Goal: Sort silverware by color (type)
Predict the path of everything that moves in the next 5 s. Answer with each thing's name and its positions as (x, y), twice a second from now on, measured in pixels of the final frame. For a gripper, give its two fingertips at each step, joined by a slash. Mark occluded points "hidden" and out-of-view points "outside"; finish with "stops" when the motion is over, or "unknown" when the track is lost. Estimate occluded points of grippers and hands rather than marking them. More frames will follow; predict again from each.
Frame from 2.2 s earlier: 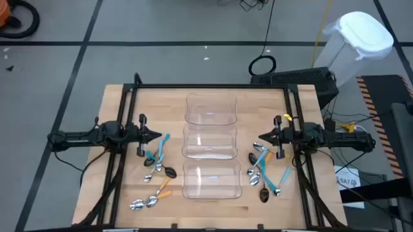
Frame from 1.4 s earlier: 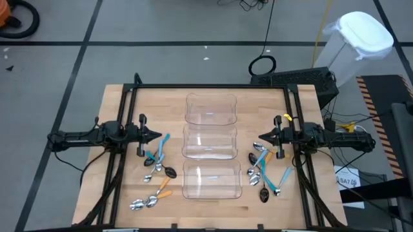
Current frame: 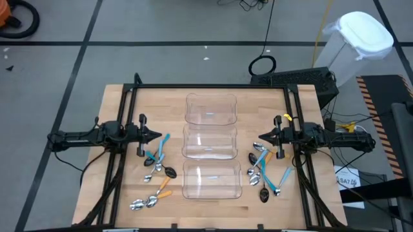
robot's left gripper: (162, 135)/(162, 135) (162, 135)/(162, 135) (162, 135)/(162, 135) (162, 135)/(162, 135) (162, 135)/(162, 135) (162, 135)/(162, 135) (162, 135)/(162, 135) (160, 132)/(160, 132) (175, 137)/(175, 137) (196, 150)/(196, 150) (202, 152)/(202, 152)
robot's right gripper: (257, 138)/(257, 138) (257, 138)/(257, 138) (257, 138)/(257, 138) (261, 135)/(261, 135) (260, 132)/(260, 132) (257, 141)/(257, 141) (264, 160)/(264, 160) (268, 179)/(267, 178) (266, 186)/(262, 180) (267, 187)/(263, 182) (265, 187)/(262, 184)

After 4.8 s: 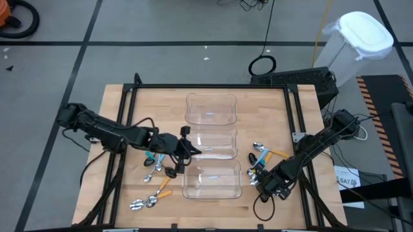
black spoon with teal handle: (263, 181) (264, 182) (263, 183) (259, 186) (252, 183) (247, 178) (244, 170) (240, 162) (238, 157) stops
robot's left gripper: (202, 153)/(202, 153) (203, 152)/(203, 152) (203, 152)/(203, 152) (207, 151)/(207, 151) (206, 154)/(206, 154) (207, 153)/(207, 153) (207, 155)/(206, 162) (210, 148)/(209, 161) (213, 149)/(213, 163) (213, 148)/(213, 162) (221, 150)/(220, 163)
robot's right gripper: (266, 186)/(263, 183) (264, 187)/(261, 184) (262, 186)/(262, 186) (253, 190)/(253, 190) (244, 183)/(244, 182) (240, 174)/(240, 174) (235, 155)/(235, 155) (230, 148)/(230, 148) stops

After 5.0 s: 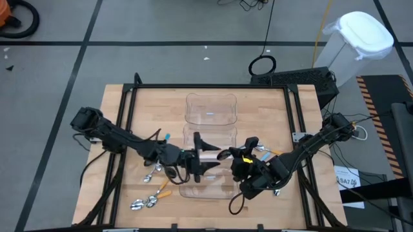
black spoon with teal handle: (238, 157) (238, 157) (238, 156) (237, 155) (235, 152) (233, 150) (232, 147) (231, 144) (230, 141) (220, 123) (218, 106)
robot's left gripper: (221, 150)/(220, 163) (231, 148)/(231, 160) (229, 148)/(229, 159) (228, 148)/(228, 149) (227, 146)/(227, 147) (221, 144)/(221, 145) (222, 140)/(222, 141) (222, 139)/(222, 140) (222, 140)/(222, 140) (207, 117)/(208, 118) (205, 92)/(205, 93)
robot's right gripper: (229, 147)/(230, 147) (230, 147)/(230, 147) (231, 149)/(231, 148) (231, 149)/(231, 148) (230, 152)/(232, 146) (231, 155)/(234, 147) (232, 156)/(236, 147) (234, 154)/(236, 146) (240, 150)/(242, 144) (242, 154)/(243, 148) (244, 157)/(245, 151)

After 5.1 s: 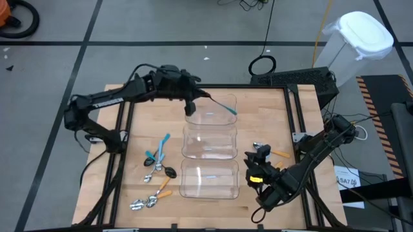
black spoon with teal handle: (218, 103) (216, 100) (209, 101) (210, 105) (210, 105) (212, 108) (210, 108) (211, 110) (212, 113) stops
robot's left gripper: (205, 93)/(205, 93) (200, 94)/(201, 94) (196, 97)/(196, 98) (197, 102)/(198, 102) (198, 102)/(198, 103) (199, 104)/(199, 105) (198, 104)/(199, 105) (197, 103)/(199, 105) (201, 106)/(202, 109) (199, 125)/(200, 128) (174, 138)/(175, 142)

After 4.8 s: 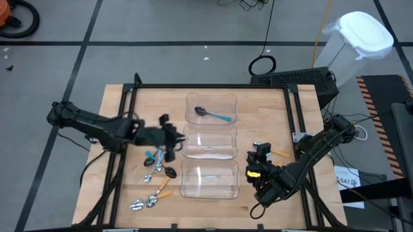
black spoon with teal handle: (161, 165) (161, 165) (161, 165) (161, 165) (161, 165) (161, 165) (161, 165) (161, 165) (161, 165) (161, 163) (162, 156)
small silver spoon with light blue handle: (160, 156) (160, 156) (160, 156) (160, 156) (160, 156) (160, 156) (160, 156) (160, 156) (159, 156) (159, 153) (153, 146)
robot's left gripper: (185, 136)/(186, 139) (165, 146)/(166, 149) (162, 150)/(162, 153) (164, 156)/(164, 159) (164, 161)/(163, 164) (165, 160)/(164, 167) (166, 161)/(162, 170) (166, 160)/(163, 169) (165, 165)/(164, 168) (166, 163)/(166, 163) (165, 158)/(164, 158)

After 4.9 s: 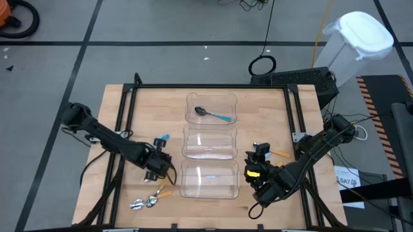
black spoon with teal handle: (161, 157) (169, 152) (179, 150) (201, 155) (220, 155) (228, 155) (231, 153) (233, 153) (236, 153) (236, 140) (228, 116)
small silver spoon with light blue handle: (154, 147) (149, 141) (146, 136) stops
robot's left gripper: (165, 159)/(164, 160) (173, 153)/(173, 154) (188, 143)/(188, 144) (215, 150)/(215, 151) (230, 153)/(230, 154) (232, 152)/(232, 153) (233, 149)/(234, 149) (234, 151)/(235, 151) (236, 150)/(238, 157) (211, 148)/(211, 155) (190, 146)/(191, 153)
robot's right gripper: (245, 158)/(246, 151) (245, 158)/(246, 151) (239, 151)/(242, 145) (238, 147)/(243, 141) (233, 150)/(240, 144) (232, 150)/(239, 143) (234, 147)/(237, 145) (235, 147)/(237, 145) (236, 147)/(236, 147) (235, 136)/(235, 135) (223, 112)/(223, 112)

